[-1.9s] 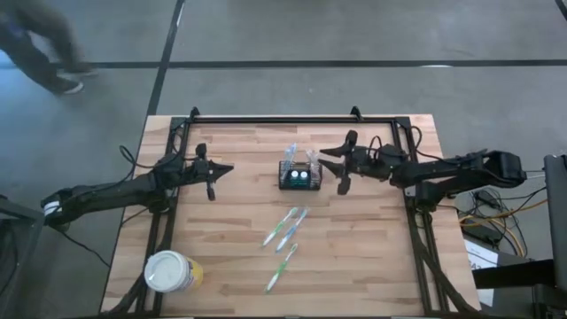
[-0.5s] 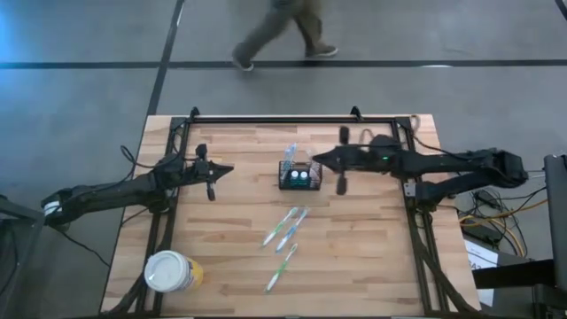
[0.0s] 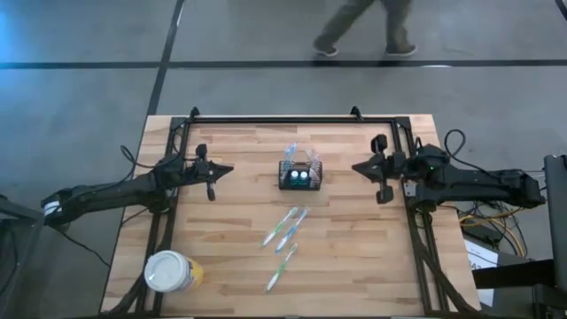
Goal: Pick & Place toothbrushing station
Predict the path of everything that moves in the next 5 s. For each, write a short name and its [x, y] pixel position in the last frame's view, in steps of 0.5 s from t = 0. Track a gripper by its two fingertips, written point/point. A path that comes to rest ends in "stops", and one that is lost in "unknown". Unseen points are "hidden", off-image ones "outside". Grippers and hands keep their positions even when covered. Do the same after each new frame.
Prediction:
robot's left gripper: [232, 167]/[232, 167] [232, 166]/[232, 166] [232, 164]/[232, 165] [232, 144]/[233, 145] [272, 168]/[272, 170] [283, 197]/[286, 207] [286, 201]/[290, 212] [284, 203]/[288, 213] [286, 208]/[290, 219] [286, 209]/[289, 220] [283, 211]/[286, 222]

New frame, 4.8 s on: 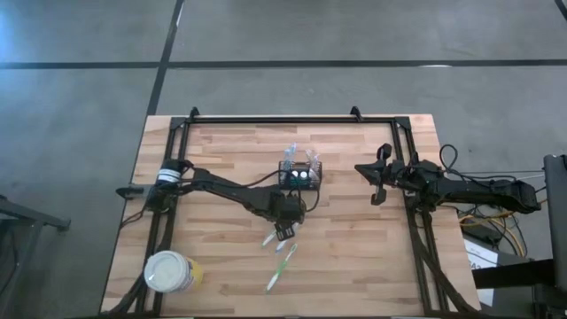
light green and white toothbrush: [280, 227] [276, 225] [272, 224] [271, 223] [271, 223] [270, 222] [270, 217] [270, 212] [262, 204] [226, 189] [223, 186]
robot's left gripper: [286, 210]/[290, 221] [275, 211]/[279, 221] [277, 209]/[280, 219] [280, 205]/[284, 216] [279, 205]/[285, 219] [277, 206]/[282, 220] [278, 213]/[279, 217] [278, 214]/[278, 214] [265, 197]/[265, 197] [226, 184]/[226, 184] [225, 186]/[225, 186]

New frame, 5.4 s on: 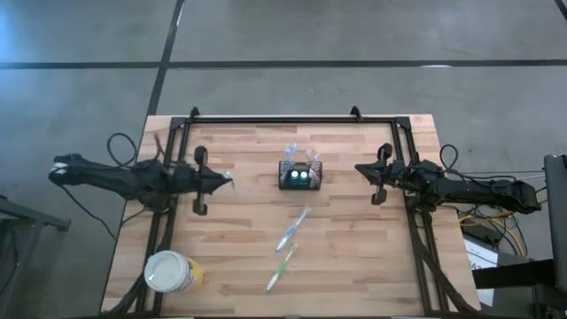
light green and white toothbrush: [230, 181] [280, 171] [286, 168] [292, 166] [294, 167] [293, 167] [291, 166] stops
robot's left gripper: [234, 179]/[234, 179] [274, 163]/[274, 163] [295, 157]/[295, 157] [291, 159]/[291, 159] [294, 164]/[294, 164] [295, 165]/[295, 166] [290, 166]/[290, 166] [287, 165]/[287, 165] [287, 166]/[287, 167] [287, 164]/[288, 172] [285, 161]/[286, 174]

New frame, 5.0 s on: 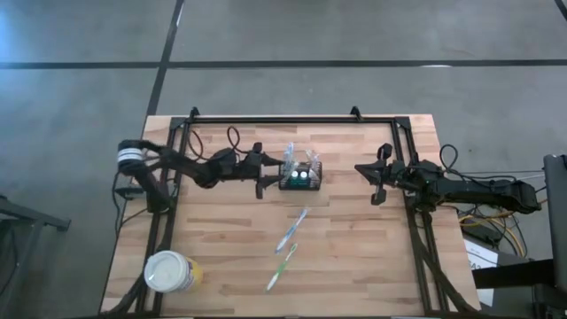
green and white toothbrush: [282, 268] [282, 268] [282, 268] [282, 268] [282, 267] [281, 263] [281, 263] [279, 261] [272, 268] [268, 261] [268, 261]
robot's left gripper: [285, 161]/[286, 174] [272, 176]/[272, 181] [280, 230]/[280, 231] [287, 262]/[287, 267] [291, 260]/[296, 274] [289, 252]/[294, 266] [284, 245]/[290, 258] [283, 246]/[286, 260] [281, 256]/[280, 266] [275, 259]/[275, 263] [278, 261]/[278, 263]

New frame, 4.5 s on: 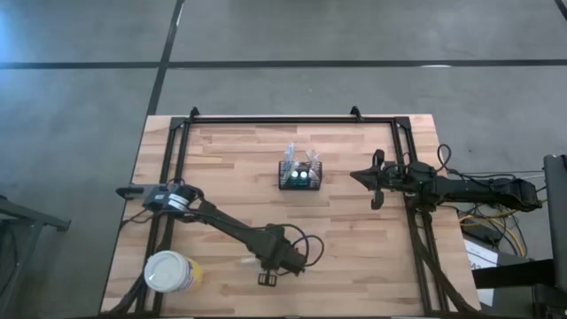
green and white toothbrush: [268, 261] [268, 261] [268, 261] [268, 261] hidden [265, 237] [218, 199] [211, 186] [213, 176] [238, 169] [285, 167]
robot's left gripper: [275, 259]/[275, 263] [278, 261]/[278, 263] [279, 261]/[278, 267] [280, 262]/[280, 267] [284, 266]/[284, 267] [267, 237]/[267, 237] [223, 197]/[223, 197] [214, 186]/[214, 186] [207, 174]/[207, 174] [246, 163]/[246, 163] [281, 157]/[281, 157]

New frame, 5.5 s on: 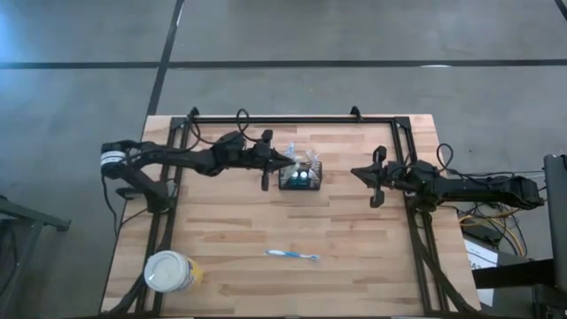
robot's left gripper: [294, 158]/[294, 158] [292, 160]/[292, 160] [292, 165]/[292, 165] [292, 168]/[292, 168] [288, 169]/[288, 169] [288, 169]/[288, 170] [288, 166]/[288, 175] [286, 161]/[287, 175] [282, 156]/[283, 170] [266, 166]/[265, 177] [262, 207]/[261, 208]

